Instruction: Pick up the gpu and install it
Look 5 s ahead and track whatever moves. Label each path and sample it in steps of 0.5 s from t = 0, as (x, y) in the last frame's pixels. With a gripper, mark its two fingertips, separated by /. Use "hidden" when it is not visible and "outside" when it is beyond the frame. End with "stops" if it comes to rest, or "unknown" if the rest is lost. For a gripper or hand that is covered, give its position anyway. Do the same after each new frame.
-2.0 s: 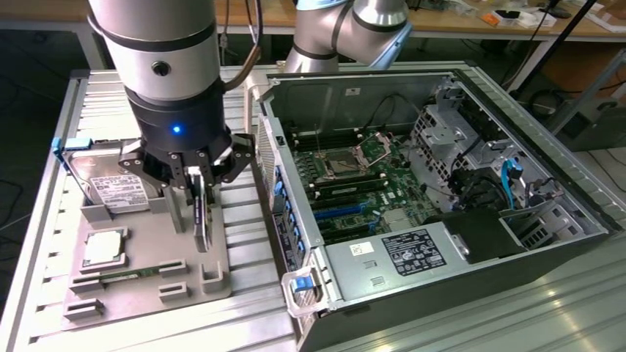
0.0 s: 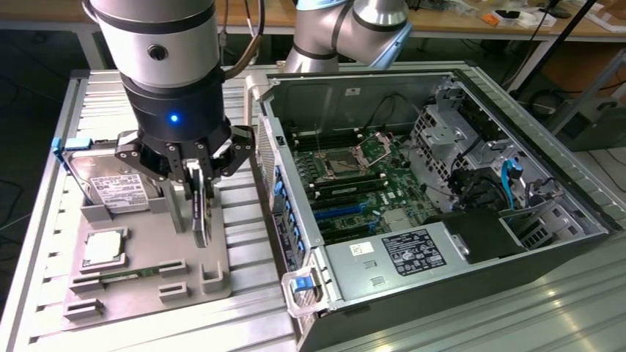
graphics card: (201, 198) (200, 197) (199, 195) (199, 193) (199, 191) (198, 190) (198, 188) (198, 187) stops
black two-finger gripper: (189, 199)/(211, 198) (188, 198)/(211, 196) (188, 196)/(211, 194) (187, 194)/(210, 192) (187, 192)/(210, 190) (187, 191)/(210, 189) (186, 189)/(210, 187) (186, 188)/(209, 186) stops

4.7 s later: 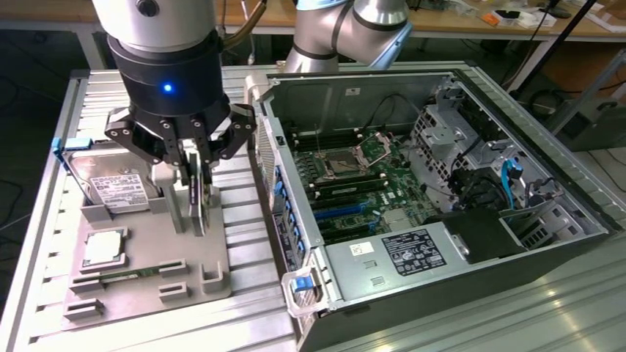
graphics card: (198, 184) (197, 182) (197, 180) (196, 178) (196, 175) (196, 172) (195, 169) (195, 164) (194, 159) (193, 154) (192, 148)
black two-finger gripper: (185, 184)/(209, 182) (185, 182)/(209, 180) (184, 180)/(208, 178) (184, 178)/(208, 176) (183, 175)/(207, 173) (182, 172)/(207, 170) (182, 169)/(206, 167) (181, 165)/(206, 163) (180, 160)/(205, 159) (179, 155)/(204, 154) (177, 148)/(203, 147)

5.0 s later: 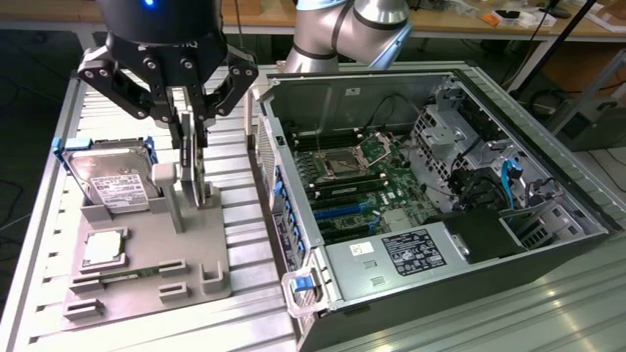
graphics card: (192, 148) (190, 141) (192, 138) (195, 138) (200, 137) (205, 137) (208, 136) (211, 135) (214, 135) (217, 134) (222, 133)
black two-finger gripper: (177, 148)/(203, 147) (176, 141)/(202, 140) (177, 138)/(203, 137) (180, 137)/(206, 136) (186, 137)/(213, 135) (191, 137)/(217, 135) (195, 136)/(221, 135) (199, 135)/(225, 134) (201, 135)/(228, 134) (206, 135)/(231, 134) (210, 134)/(235, 133)

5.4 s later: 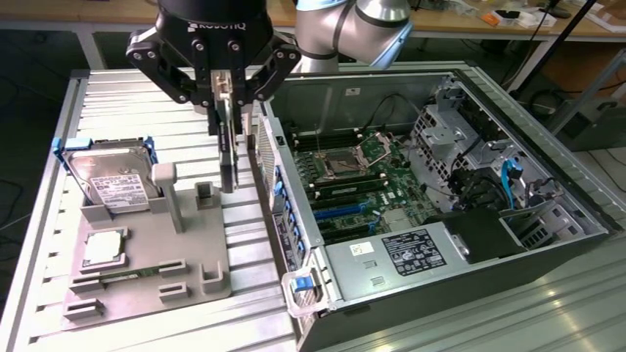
graphics card: (226, 133) (230, 133) (233, 133) (237, 132) (240, 131) (243, 131) (246, 131) (248, 130) (251, 130) (253, 130) (256, 129)
black two-finger gripper: (213, 134)/(239, 133) (217, 134)/(242, 133) (220, 134)/(246, 133) (224, 133)/(249, 132) (227, 133)/(252, 132) (231, 133)/(255, 132) (233, 132)/(258, 131) (235, 132)/(260, 131) (237, 132)/(262, 130) (239, 131)/(264, 130) (243, 131)/(267, 130)

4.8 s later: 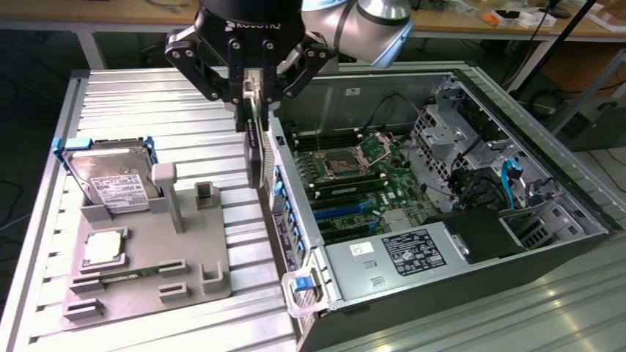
graphics card: (254, 129) (259, 129) (263, 129) (267, 128) (271, 127) (279, 127) (289, 126) (298, 125) (303, 124) (306, 124) (309, 123)
black two-finger gripper: (241, 131)/(265, 130) (246, 130)/(269, 129) (250, 130)/(274, 129) (253, 130)/(278, 129) (258, 129)/(282, 128) (266, 128)/(290, 127) (276, 127)/(299, 126) (286, 126)/(309, 125) (292, 125)/(314, 124) (294, 125)/(317, 124) (297, 124)/(320, 123)

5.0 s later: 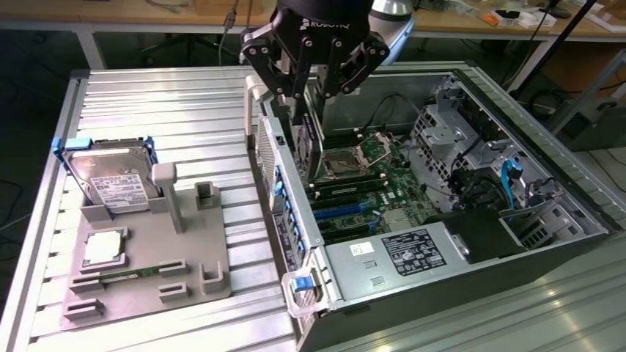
graphics card: (309, 123) (310, 123) (311, 123) (314, 123) (320, 122) (323, 122) (326, 121) (329, 121) (331, 121) (334, 120) (336, 120)
black two-finger gripper: (297, 124)/(320, 123) (298, 124)/(321, 123) (299, 124)/(322, 123) (303, 123)/(325, 123) (309, 121)/(331, 122) (313, 120)/(335, 122) (316, 120)/(338, 121) (319, 119)/(340, 121) (322, 119)/(343, 121) (324, 118)/(345, 120) (327, 118)/(348, 120)

